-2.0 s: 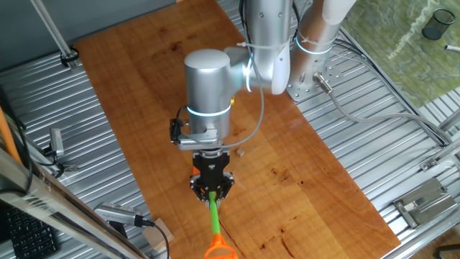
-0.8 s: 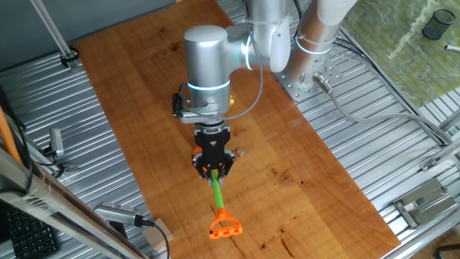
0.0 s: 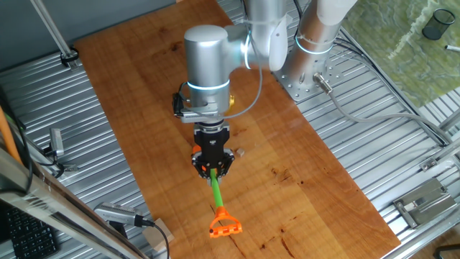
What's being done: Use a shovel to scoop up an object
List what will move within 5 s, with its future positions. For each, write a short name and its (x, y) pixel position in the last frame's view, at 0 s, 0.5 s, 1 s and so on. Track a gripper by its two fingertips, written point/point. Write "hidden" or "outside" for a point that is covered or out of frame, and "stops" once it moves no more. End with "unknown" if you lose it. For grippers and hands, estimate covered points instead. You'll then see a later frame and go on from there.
orange and green toy shovel: (215, 184) (215, 181) (216, 178) (216, 175) (216, 172) (216, 169) stops
gripper: (217, 183)/(212, 184) (216, 180)/(212, 180) (217, 177)/(213, 178) (217, 174)/(212, 175) (217, 172)/(212, 173) (217, 168)/(212, 169) (217, 166)/(212, 166) stops

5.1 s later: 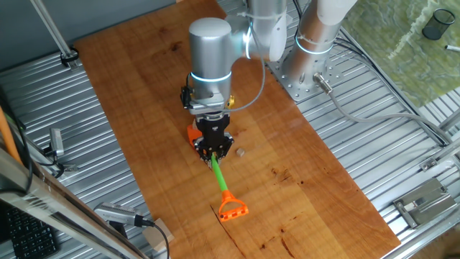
orange and green toy shovel: (217, 167) (214, 173) (213, 182) (214, 199) (215, 216) (216, 223) (218, 230) (218, 235) (218, 236) (218, 241) (218, 244)
gripper: (216, 164)/(212, 165) (214, 169)/(210, 170) (214, 177)/(210, 178) (213, 191)/(208, 192) (215, 204)/(210, 205) (217, 216)/(212, 217) (219, 226)/(214, 226) (221, 230)/(215, 230) (221, 230)/(216, 231) (221, 235)/(216, 235) (221, 241)/(216, 241)

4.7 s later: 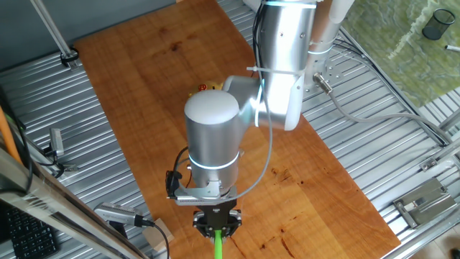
orange and green toy shovel: (218, 243) (218, 245) (217, 245) (219, 245) (225, 243) (230, 245) (232, 244) (234, 243) (233, 243) (231, 236) (230, 230)
gripper: (221, 238)/(216, 239) (221, 241)/(216, 241) (222, 242)/(217, 241) (225, 242)/(220, 242) (230, 241)/(225, 241) (234, 243)/(228, 242) (238, 243)/(232, 242) (239, 243)/(233, 242) (236, 240)/(230, 240) (232, 230)/(227, 230) (231, 221)/(226, 221)

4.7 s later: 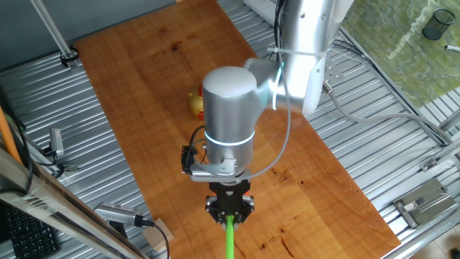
gripper: (232, 227)/(227, 227) (231, 221)/(225, 221) (230, 214)/(225, 215) (230, 218)/(225, 218) (230, 217)/(226, 218) (231, 218)/(225, 219) (238, 216)/(219, 219) (245, 214)/(212, 217) (238, 205)/(206, 206) (226, 189)/(200, 183) (219, 174)/(201, 160)

